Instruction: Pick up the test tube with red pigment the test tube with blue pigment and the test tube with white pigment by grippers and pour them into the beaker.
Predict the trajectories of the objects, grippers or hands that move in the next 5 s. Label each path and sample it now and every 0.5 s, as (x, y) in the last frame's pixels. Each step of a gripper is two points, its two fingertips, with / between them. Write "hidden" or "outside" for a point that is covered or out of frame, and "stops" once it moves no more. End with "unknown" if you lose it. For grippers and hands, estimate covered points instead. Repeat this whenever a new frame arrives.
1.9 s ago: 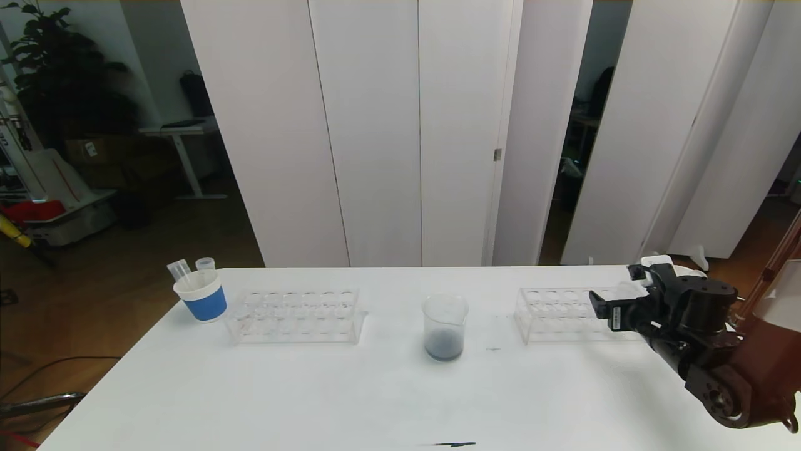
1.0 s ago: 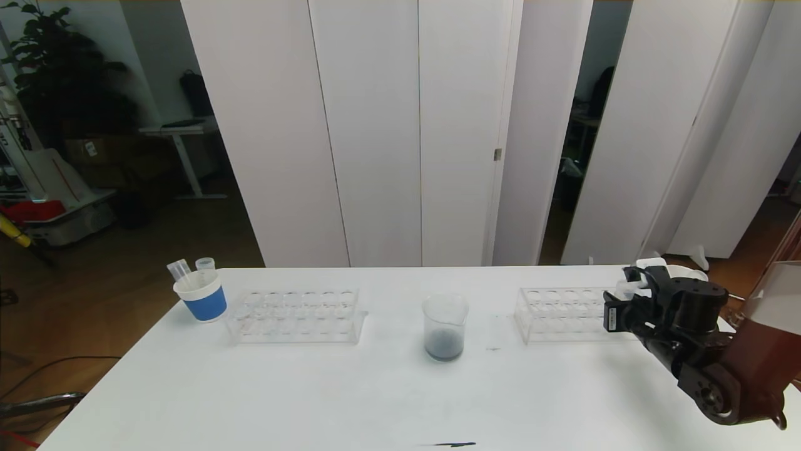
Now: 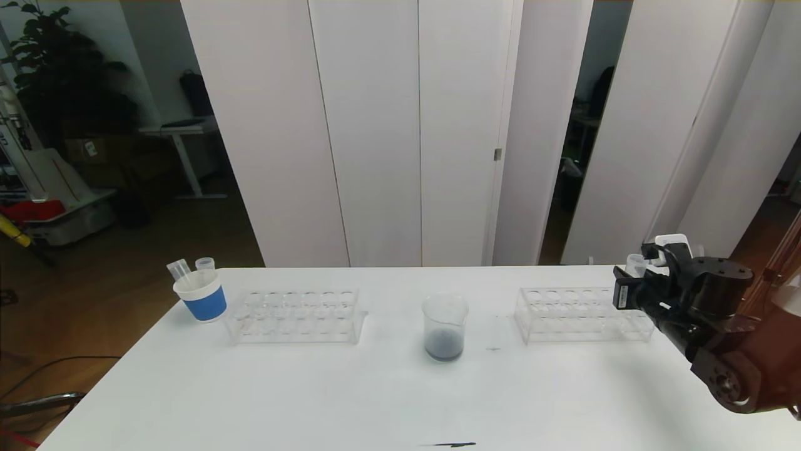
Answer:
test tube with white pigment: (628, 283) (622, 252) (610, 220) (568, 181) (526, 163) (494, 177) (481, 197) (469, 218) (467, 230) (465, 240) (465, 243)
black robot gripper: (615, 268)/(640, 269) (605, 238)/(631, 239) (591, 207)/(617, 208) (549, 169)/(574, 169) (506, 151)/(531, 149) (472, 168)/(497, 160) (459, 193)/(482, 179) (447, 224)/(457, 203) (448, 237)/(454, 215) (448, 247)/(452, 225) (447, 250)/(450, 229)

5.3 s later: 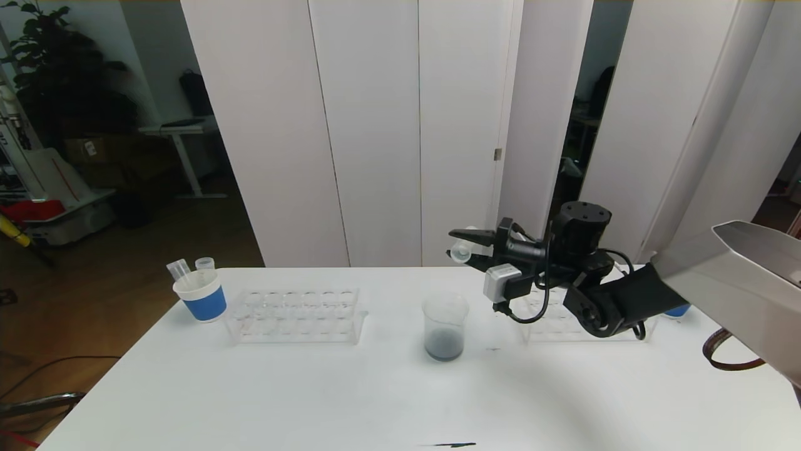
test tube with white pigment: (464, 244) (463, 243) (462, 238) (461, 230) (459, 224) (458, 216) (457, 208) (458, 199) (464, 177) (486, 152) hidden
black robot gripper: (447, 252)/(449, 232) (445, 249)/(447, 232) (443, 246)/(446, 228) (443, 236)/(444, 220) (442, 231)/(443, 215) (439, 224)/(440, 209) (438, 216)/(440, 200) (439, 206)/(441, 190) (445, 182)/(449, 163) (478, 160)/(494, 142) (503, 170)/(526, 160)

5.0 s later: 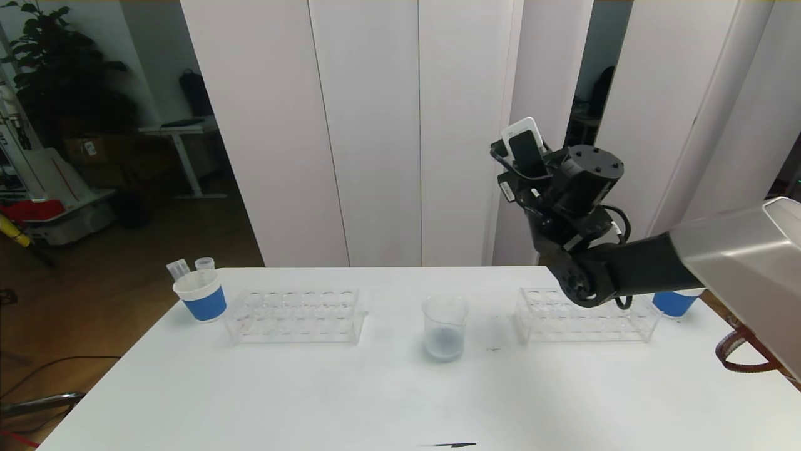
black robot gripper: (503, 170)/(526, 160) (524, 217)/(549, 214) (569, 213)/(594, 211) (616, 205)/(641, 204) (660, 199)/(685, 199) (684, 207)/(709, 208) (707, 215)/(732, 217) (676, 233)/(700, 235) (659, 248)/(683, 249) (665, 258)/(688, 260) (663, 261)/(688, 262)

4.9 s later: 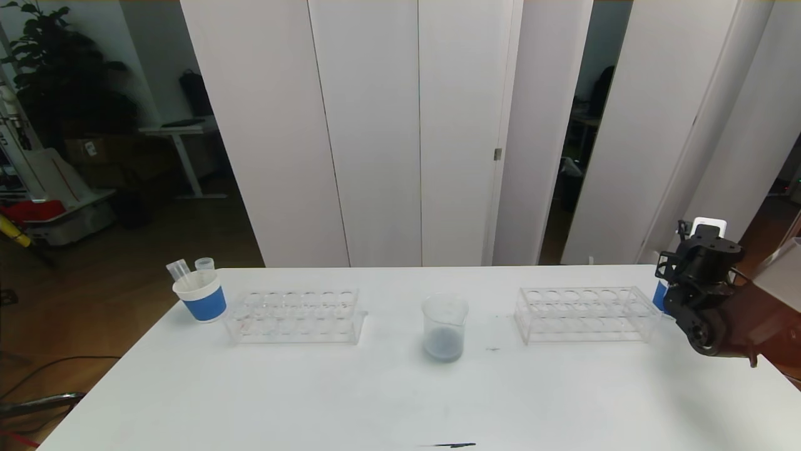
black robot gripper: (665, 259)/(688, 261) (660, 265)/(686, 266) (654, 266)/(694, 267) (653, 258)/(701, 260) (690, 214)/(739, 216) (736, 161)/(785, 163) outside outside outside outside outside

